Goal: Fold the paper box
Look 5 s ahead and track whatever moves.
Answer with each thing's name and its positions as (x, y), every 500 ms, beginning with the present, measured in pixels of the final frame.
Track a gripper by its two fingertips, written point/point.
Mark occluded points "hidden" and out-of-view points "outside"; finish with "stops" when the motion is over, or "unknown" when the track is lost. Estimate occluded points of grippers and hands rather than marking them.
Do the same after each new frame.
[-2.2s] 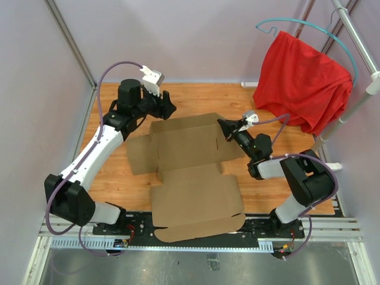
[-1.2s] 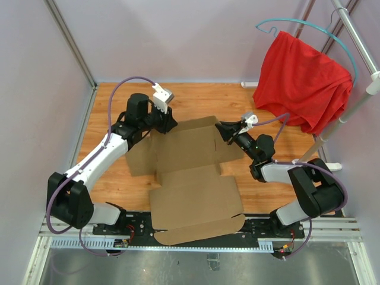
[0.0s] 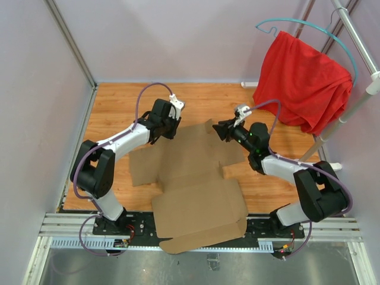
brown cardboard box: (192, 184) (192, 184) (192, 184) (193, 184) (194, 184) (196, 182) (195, 180) (195, 177) (194, 178) (200, 175) (208, 171)
robot's left gripper: (172, 131)/(175, 133) (161, 113)/(178, 119) (168, 125)/(179, 130) (166, 120)/(177, 124) (161, 109)/(173, 112) (164, 105)/(176, 111) (171, 110)/(183, 119) (175, 119)/(187, 130) (174, 117)/(185, 127) (181, 129)/(183, 130) (180, 131)/(180, 131)
robot's right gripper: (213, 125)/(218, 122) (221, 123)/(227, 123) (216, 128)/(222, 128) (206, 121)/(213, 120) (210, 127)/(210, 127) (216, 125)/(216, 125) (219, 124)/(219, 124) (219, 121)/(220, 121) (219, 123)/(220, 123) (219, 123)/(220, 123) (215, 129)/(228, 121)

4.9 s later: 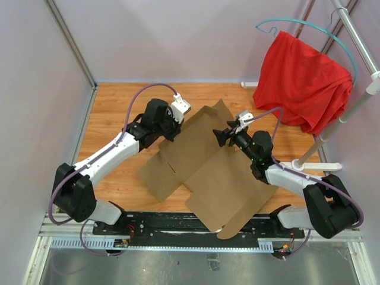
brown cardboard box: (208, 170) (207, 173) (206, 176) (200, 170) (197, 163) stops
robot's left gripper: (180, 131)/(180, 131) (181, 130)/(181, 130) (173, 137)/(173, 137) (169, 135)/(169, 135) (172, 128)/(172, 128) (176, 132)/(176, 132) (179, 135)/(179, 135) (180, 135)/(180, 135) stops
robot's right gripper: (213, 129)/(226, 121) (225, 127)/(240, 123) (220, 128)/(233, 123) (218, 130)/(230, 126) (220, 127)/(229, 124) (226, 113)/(236, 111) (222, 108)/(230, 106) (219, 105)/(224, 99) (221, 104)/(221, 99) (213, 109)/(214, 103) (213, 120)/(213, 116)

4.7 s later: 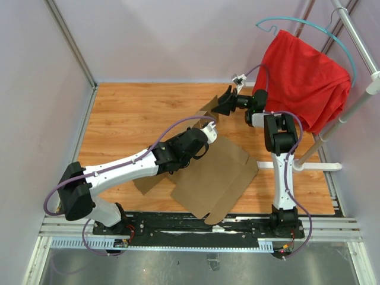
robot's left gripper: (181, 136)/(181, 136) (183, 136)/(183, 136) (184, 137)/(184, 137) (183, 136)/(183, 136) (183, 136)/(183, 136) (183, 136)/(183, 136) (185, 138)/(185, 138) (186, 140)/(186, 140) stops
robot's right gripper: (212, 110)/(212, 104) (214, 124)/(214, 120) (214, 130)/(214, 125) (208, 120)/(211, 116) (210, 130)/(214, 126) (211, 139)/(215, 134) (210, 140)/(214, 132) (218, 132)/(221, 125) (222, 129)/(224, 123) (228, 125)/(231, 121) (233, 120)/(236, 117)

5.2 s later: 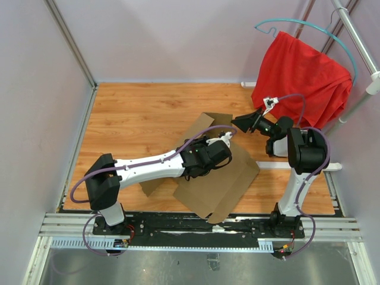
brown cardboard box: (204, 165) (204, 165) (204, 165) (204, 164) (204, 164) (204, 164) (204, 164) (201, 165) (196, 168) (194, 170) (193, 171)
robot's left gripper: (188, 142)/(188, 142) (189, 142)/(189, 142) (189, 142)/(189, 142) (191, 142)/(191, 142) (191, 142)/(191, 142) (191, 142)/(191, 142) (190, 142)/(190, 142) (189, 139)/(201, 155) (169, 124)/(194, 133) (164, 125)/(181, 128) (169, 136)/(183, 140)
robot's right gripper: (232, 120)/(236, 117) (235, 118)/(238, 116) (234, 118)/(237, 116) (222, 128)/(224, 124) (215, 136)/(217, 130) (211, 135)/(214, 130) (210, 130)/(210, 130) (210, 131)/(211, 131) (211, 132)/(212, 132) (207, 136)/(208, 135) (205, 135)/(205, 135)

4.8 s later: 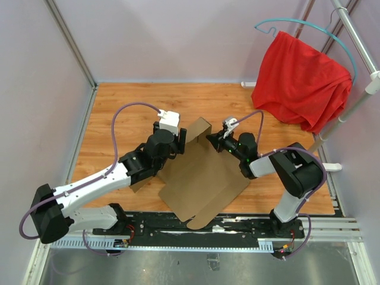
brown cardboard box: (194, 171) (192, 171) (191, 171) (190, 171) (189, 171) (182, 165) (187, 162) (187, 162) (187, 162) (198, 153) (218, 143)
robot's left gripper: (168, 132)/(183, 136) (169, 136)/(183, 139) (171, 137)/(184, 140) (172, 138)/(184, 141) (172, 137)/(183, 141) (169, 136)/(180, 139) (157, 129)/(171, 131) (153, 131)/(167, 132) (148, 131)/(163, 132) (144, 132)/(167, 133) (136, 119)/(149, 120)
robot's right gripper: (206, 136)/(207, 136) (205, 136)/(205, 135) (200, 142)/(204, 139) (198, 138)/(201, 136) (197, 136)/(198, 136) (206, 136)/(207, 136) (212, 137)/(219, 135) (212, 136)/(223, 133) (212, 136)/(217, 135) (229, 129)/(229, 129) (260, 125)/(260, 125)

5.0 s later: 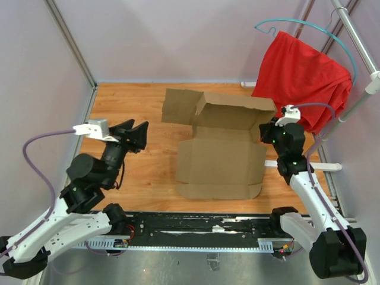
brown cardboard box: (220, 142) (214, 147) (216, 154) (214, 163) (212, 165) (209, 168) (211, 167) (211, 168) (210, 171) (206, 170) (199, 169)
robot's left gripper: (134, 119)/(147, 120) (130, 125)/(144, 131) (133, 129)/(146, 136) (169, 134)/(179, 145) (175, 141)/(185, 151) (174, 140)/(185, 146) (159, 139)/(170, 143) (167, 147)/(178, 153) (170, 147)/(182, 155) (164, 146)/(177, 151) (157, 141)/(165, 142)
robot's right gripper: (261, 125)/(261, 125) (250, 122)/(251, 122) (245, 122)/(245, 122) (233, 127)/(234, 127) (227, 131)/(228, 131) (226, 134)/(227, 134) (234, 132)/(234, 132) (236, 134)/(236, 134) (232, 137)/(233, 137) (232, 137)/(233, 136) (230, 140)/(231, 140)

